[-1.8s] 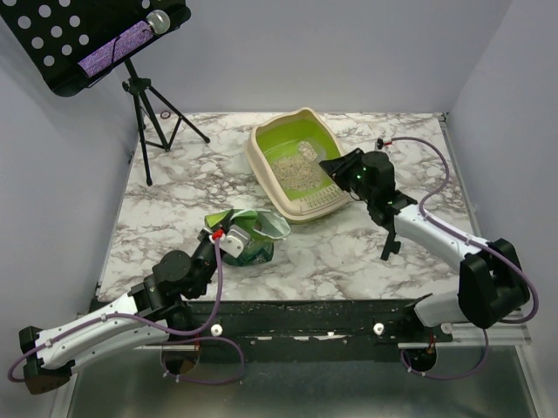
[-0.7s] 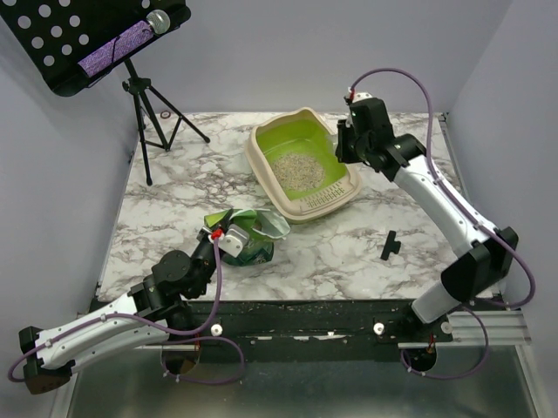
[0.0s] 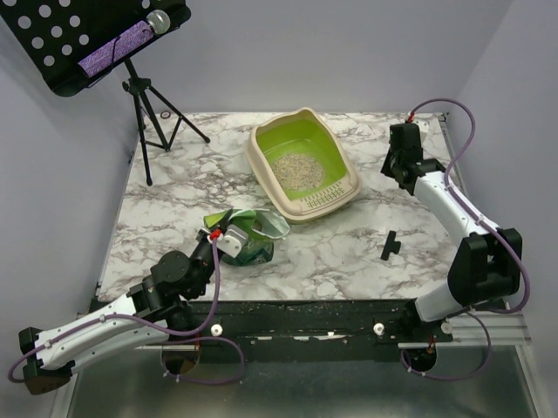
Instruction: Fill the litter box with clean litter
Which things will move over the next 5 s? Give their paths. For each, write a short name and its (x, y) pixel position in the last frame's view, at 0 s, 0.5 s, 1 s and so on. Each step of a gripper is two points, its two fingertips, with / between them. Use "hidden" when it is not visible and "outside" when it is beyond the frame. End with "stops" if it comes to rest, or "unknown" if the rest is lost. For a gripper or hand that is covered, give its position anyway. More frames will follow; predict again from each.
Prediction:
green and beige litter box: (303, 165) (303, 165) (303, 165) (303, 165) (303, 165) (303, 165) (303, 165) (303, 163) (309, 152) (316, 142) (316, 142)
green litter bag: (248, 237) (248, 237) (248, 237) (244, 235) (238, 233) (239, 233) (239, 233) (249, 226) (279, 206) (299, 203) (299, 219)
clear plastic scoop: (392, 168) (386, 175) (372, 185) (372, 185) hidden (372, 185) (372, 185) (372, 185) (372, 185) hidden (372, 185)
robot's left gripper: (233, 210)/(233, 210) (233, 210)/(233, 210) (234, 210)/(234, 210) (222, 207)/(222, 207) (215, 206)/(215, 206) (215, 206)/(215, 206) (215, 206)/(215, 206) (236, 195)/(236, 195) (271, 164)/(271, 164) (282, 174)/(282, 174) (284, 197)/(284, 197)
robot's right gripper: (389, 167)/(396, 169) (382, 171)/(391, 174) (372, 170)/(391, 176) (315, 185)/(330, 174) (287, 236)/(288, 213) (269, 237)/(268, 215) (259, 224)/(259, 223) (276, 199)/(276, 199) (313, 173)/(313, 173) (331, 187)/(331, 187) (330, 202)/(330, 202)

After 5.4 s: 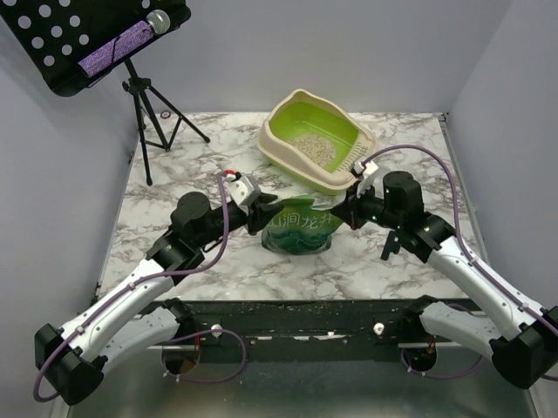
green litter bag: (300, 225) (300, 226) (300, 226) (300, 226) (295, 227) (290, 228) (286, 231) (284, 234) (282, 237) (282, 238) (293, 253)
robot's left gripper: (279, 197)/(284, 205) (258, 204)/(268, 219) (272, 195)/(279, 211) (281, 201)/(284, 211) (283, 209)/(283, 209) (277, 214)/(277, 214) (265, 222)/(265, 222) (267, 225)/(267, 225) (267, 225)/(267, 225) (267, 225)/(267, 225) (268, 238)/(268, 238)
robot's right gripper: (332, 209)/(332, 209) (333, 213)/(333, 213) (332, 214)/(332, 214) (332, 215)/(332, 215) (333, 215)/(333, 215) (327, 218)/(336, 210) (321, 227)/(332, 213) (310, 234)/(316, 215) (310, 225)/(312, 213) (315, 220)/(315, 220) (328, 239)/(328, 239)

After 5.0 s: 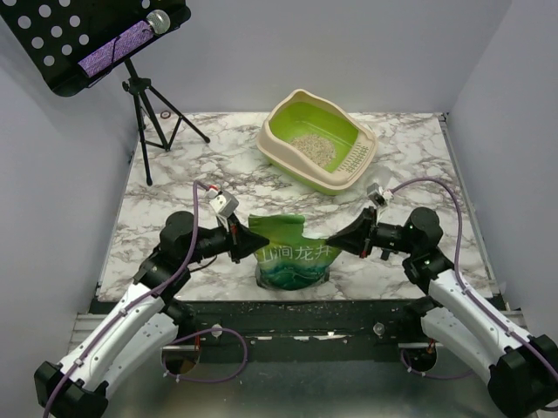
green litter bag: (293, 253) (292, 265) (297, 282) (297, 281) stops
robot's left gripper: (268, 238)/(268, 238) (266, 260)/(266, 260) (261, 293)/(261, 293) (259, 298)/(259, 298) (249, 273)/(250, 274) (268, 259)/(273, 267) (282, 259)/(285, 275) (291, 258)/(293, 281) (298, 273)/(297, 296) (291, 278)/(291, 301) (292, 288)/(292, 288)
robot's right gripper: (328, 238)/(328, 238) (329, 261)/(329, 261) (335, 291)/(335, 291) (335, 287)/(335, 287) (335, 285)/(335, 285) stops

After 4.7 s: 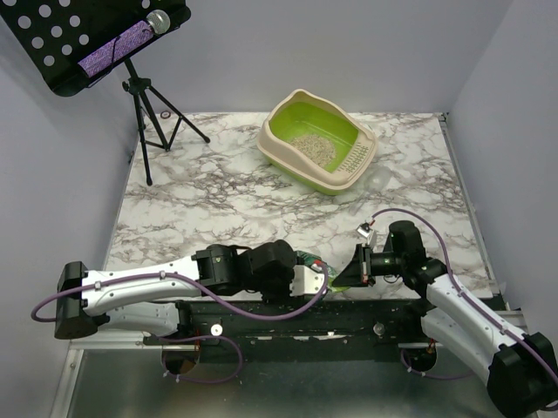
green litter bag: (298, 278) (298, 276) (297, 275) (292, 274) (281, 273) (277, 274) (274, 275) (275, 277) (275, 276) (276, 274) (278, 273)
robot's left gripper: (292, 279)/(291, 298) (291, 285)/(291, 285) (284, 278)/(284, 278) (276, 273)/(276, 273) (272, 273)/(272, 273) (269, 273)/(269, 273) (268, 273)/(268, 273) (268, 274)/(268, 274) (268, 267)/(271, 278) (281, 265)/(284, 281) (277, 268)/(277, 268)
robot's right gripper: (333, 282)/(333, 282) (334, 279)/(334, 279) (334, 243)/(339, 245) (321, 236)/(330, 224) (308, 272)/(311, 250) (295, 280)/(292, 256) (286, 281)/(282, 259) (290, 275)/(289, 263) (292, 267)/(292, 267) (293, 266)/(293, 266) (299, 272)/(301, 259)

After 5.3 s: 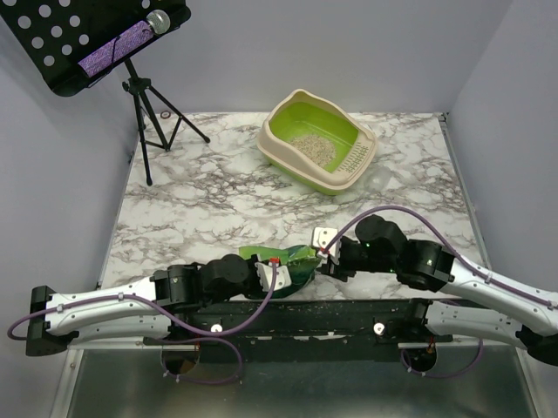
green litter bag: (279, 272) (278, 272) (275, 272) (275, 262) (279, 250) (284, 240) stops
black bag clip: hidden (391, 246) hidden (391, 246) (391, 246) (391, 246) (391, 246) (391, 246) (391, 246) (387, 242) (391, 234)
robot's left gripper: (273, 267)/(273, 267) (272, 267)/(272, 267) (269, 267)/(269, 267) (266, 258)/(266, 258) (274, 239)/(274, 239) (273, 236)/(273, 236) (273, 232)/(273, 232) stops
robot's right gripper: (316, 269)/(319, 250) (315, 269)/(316, 251) (307, 263)/(308, 248) (308, 245)/(308, 245) (316, 231)/(316, 231) (343, 201)/(363, 191) (388, 215)/(408, 224) (395, 227)/(410, 239) (391, 240)/(404, 250) (395, 241)/(398, 243) (398, 232)/(398, 232)

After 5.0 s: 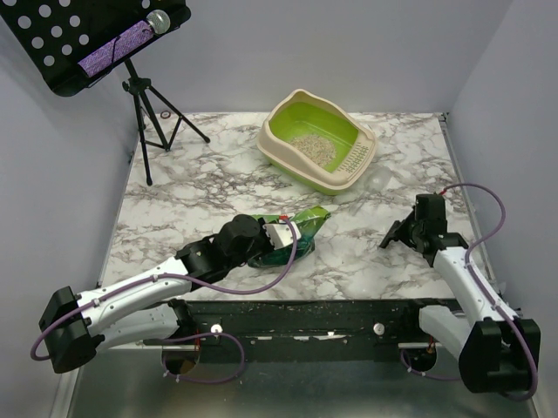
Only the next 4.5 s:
black bag clip: (391, 234) (387, 206) (355, 195) (327, 196) (314, 200) (303, 203) (302, 204) (297, 207) (295, 214) (293, 221)
robot's left gripper: (274, 230)/(274, 230) (270, 226)/(275, 238) (273, 196)/(284, 213) (286, 193)/(299, 205) (288, 187)/(296, 198) (293, 184)/(298, 195) (292, 184)/(294, 191) (293, 191)/(293, 191) (289, 203)/(289, 203) (289, 205)/(289, 205)
robot's right gripper: (398, 231)/(398, 231) (402, 207)/(402, 207) (354, 185)/(354, 185) (327, 198)/(327, 198) (320, 197)/(320, 197) (311, 199)/(311, 199) (308, 199)/(308, 199) (303, 205)/(304, 197) (309, 219)/(312, 196) (297, 233)/(297, 210)

